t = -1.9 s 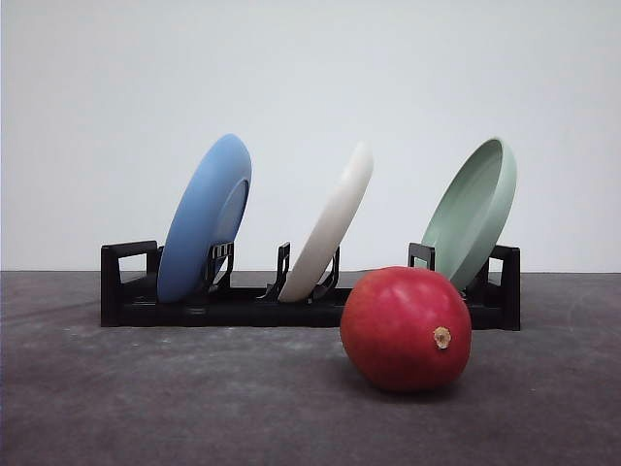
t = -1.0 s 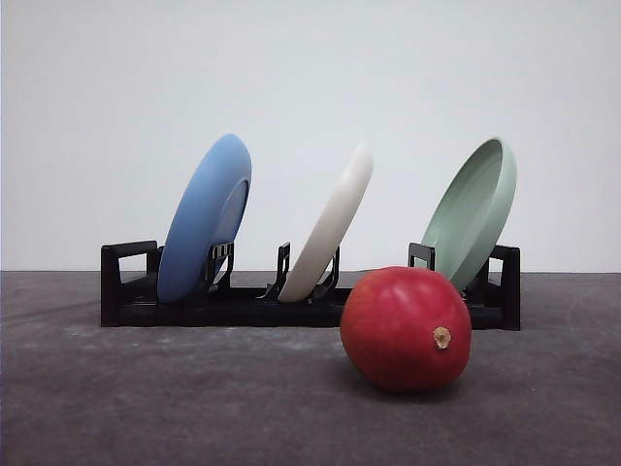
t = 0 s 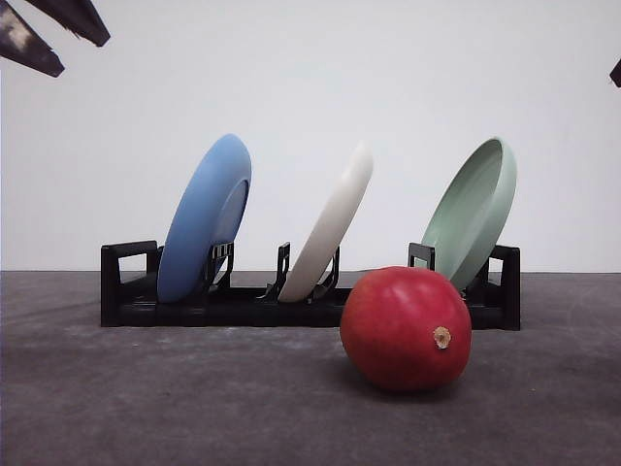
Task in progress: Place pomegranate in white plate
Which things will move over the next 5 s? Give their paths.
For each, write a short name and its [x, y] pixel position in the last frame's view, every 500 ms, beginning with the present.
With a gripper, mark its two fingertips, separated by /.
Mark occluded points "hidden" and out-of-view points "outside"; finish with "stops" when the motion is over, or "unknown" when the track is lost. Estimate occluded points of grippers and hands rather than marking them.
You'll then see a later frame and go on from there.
white plate: [326, 222] [326, 222] [326, 222] [326, 222] [326, 222] [321, 218] [310, 155] [274, 115] [186, 113] [107, 138] [133, 229]
robot's left gripper: [74, 58]/[98, 37] [183, 70]/[206, 58] [299, 125]/[329, 126] [352, 183]/[383, 188] [366, 211]/[375, 212] [362, 201]/[363, 201] [346, 112]/[347, 112] [323, 14]/[324, 13] [215, 53]/[216, 52] [120, 77]/[121, 77] [129, 203]/[129, 203]

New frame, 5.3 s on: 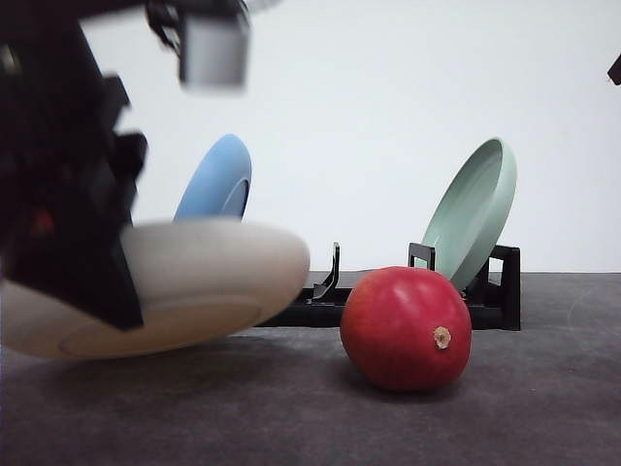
white plate: [150, 289] [170, 332] [167, 370] stops
red pomegranate: [406, 329] [406, 329] [406, 329] [406, 329] [406, 329] [406, 329] [406, 329] [367, 302] [295, 250] [234, 278] [206, 322]
robot's left gripper: [135, 301]/[135, 303] [162, 352]/[152, 381] [139, 319]/[112, 377] [82, 121]/[110, 100] outside outside stops
robot's right gripper: [612, 79]/outside [612, 79]/outside [612, 79]/outside [611, 79]/outside [542, 108]/[582, 154] [395, 192]/[471, 233] [336, 295]/[420, 323] [348, 332]/[407, 353] [269, 201]/[323, 227] [145, 298]/[206, 317] [110, 293]/[214, 331]

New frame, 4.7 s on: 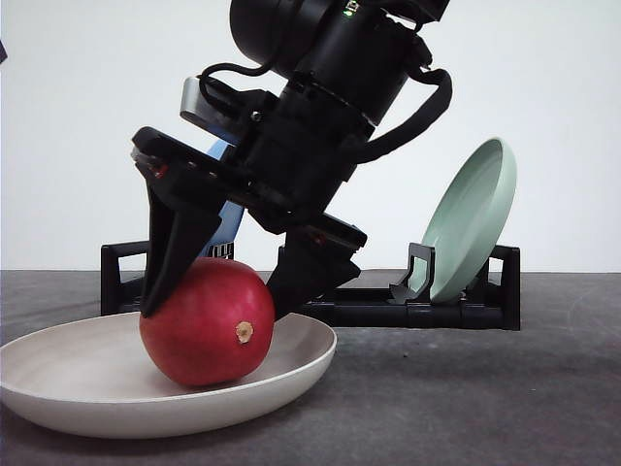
robot's right gripper: [139, 317]/[210, 337] [141, 225]/[235, 267] [287, 137]/[352, 173] [500, 168]/[568, 197] [608, 213]/outside [613, 215]/[615, 216] [610, 211]/[611, 212] [610, 211]/[611, 212] [609, 211]/[610, 211] [609, 211]/[610, 211] outside

